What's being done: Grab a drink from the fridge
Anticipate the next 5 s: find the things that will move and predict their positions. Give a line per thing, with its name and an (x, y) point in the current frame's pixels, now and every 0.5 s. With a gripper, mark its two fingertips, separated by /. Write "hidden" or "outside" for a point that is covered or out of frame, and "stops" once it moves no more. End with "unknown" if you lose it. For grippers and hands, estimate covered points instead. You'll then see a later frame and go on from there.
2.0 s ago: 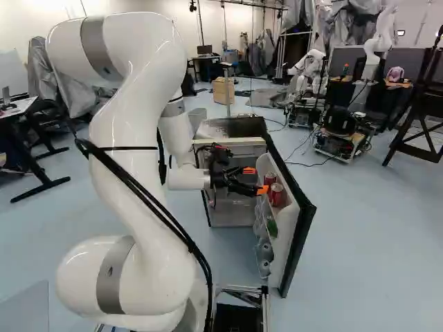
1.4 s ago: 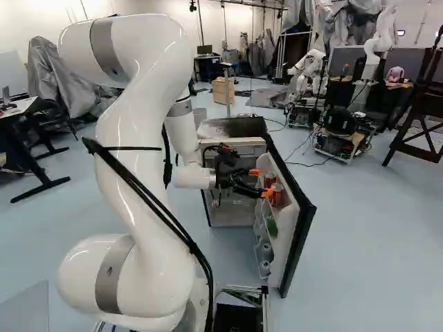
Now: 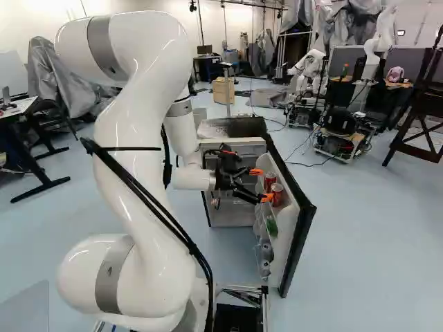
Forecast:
red soda can: (276, 195) (276, 195) (276, 195) (276, 195) (276, 195) (276, 195) (278, 197) (278, 198) (273, 198) (267, 192) (255, 185)
black mini fridge door: (283, 214) (283, 214) (283, 214) (283, 214) (283, 214) (283, 214) (283, 214) (283, 214) (280, 214) (275, 215) (271, 214)
black gripper with orange fingertips: (263, 172)/(273, 196) (265, 174)/(276, 198) (267, 175)/(278, 200) (270, 177)/(280, 202) (271, 179)/(281, 204) (274, 180)/(283, 204) (279, 183)/(285, 199) (280, 185)/(285, 196) (276, 185)/(280, 196) (268, 178)/(273, 189) (255, 172)/(262, 180)

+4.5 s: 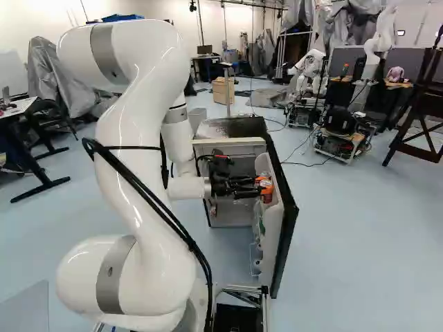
red soda can: (267, 192) (255, 185) (243, 178) (230, 175) (216, 173) (205, 171) (198, 169) (193, 167) (190, 164) (193, 157) (188, 153)
black gripper with orange fingertips: (268, 178)/(273, 189) (255, 172)/(262, 180) (242, 166)/(248, 173) (228, 163)/(235, 170) (213, 162)/(221, 168) (201, 162)/(210, 166) (194, 160)/(203, 164) (188, 159)/(199, 162) (185, 156)/(196, 159) (188, 149)/(199, 152) (181, 145)/(194, 148)

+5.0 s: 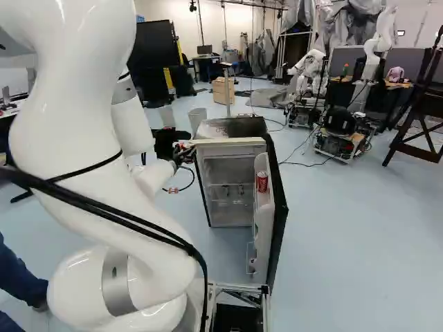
red soda can: (188, 153) (186, 149) (186, 146) (191, 145) (197, 142) (203, 139) (210, 135) hidden hidden hidden hidden
black gripper with orange fingertips: (181, 145)/(194, 148) (179, 141)/(192, 144) (180, 138)/(193, 141) (185, 137)/(198, 139) (191, 135)/(204, 137) (196, 132)/(210, 134) (203, 128)/(216, 130) (208, 124)/(222, 126) (212, 121)/(225, 123) stops

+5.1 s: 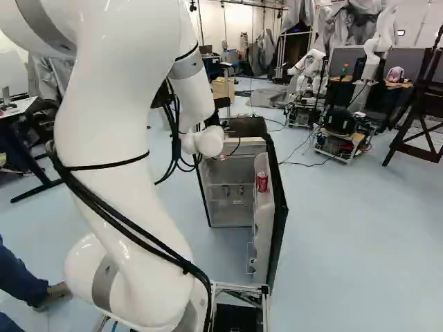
black gripper with orange fingertips: (215, 122)/(228, 124) (215, 121)/(228, 123) (215, 122)/(228, 124) (213, 122)/(231, 124) (207, 122)/(236, 125) (208, 122)/(237, 125) (219, 118)/(246, 126) (233, 119)/(259, 130) (255, 125)/(277, 140) (276, 131)/(295, 150) (279, 138)/(296, 161)

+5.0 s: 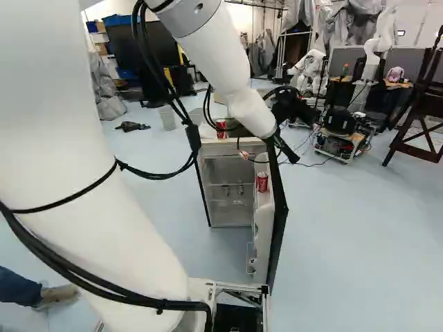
black mini fridge door: (269, 214) (269, 214) (269, 214) (269, 214) (269, 214) (269, 214) (269, 214) (269, 214) (269, 214) (259, 214) (251, 212)
black gripper with orange fingertips: (279, 138)/(296, 161) (277, 145)/(293, 170) (286, 148)/(302, 175) (297, 154)/(314, 181) (298, 160)/(315, 189) (295, 165)/(312, 194) (291, 168)/(309, 198) (287, 170)/(304, 201) (282, 170)/(299, 200) (277, 170)/(294, 200) (272, 170)/(289, 199)

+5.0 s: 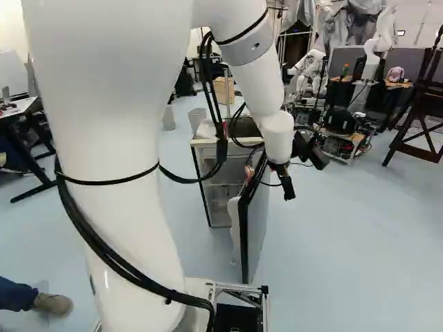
black mini fridge door: (251, 212) (246, 211) (243, 210) (239, 208) (236, 204) (233, 201) (232, 198) stops
black gripper with orange fingertips: (272, 170)/(289, 199) (267, 170)/(284, 198) (262, 169)/(280, 197) (257, 167)/(274, 194) (251, 165)/(269, 191) (245, 165)/(263, 190) (238, 165)/(256, 190) (229, 166)/(247, 190) (219, 168)/(238, 191) (209, 170)/(229, 191) (202, 171)/(222, 192)

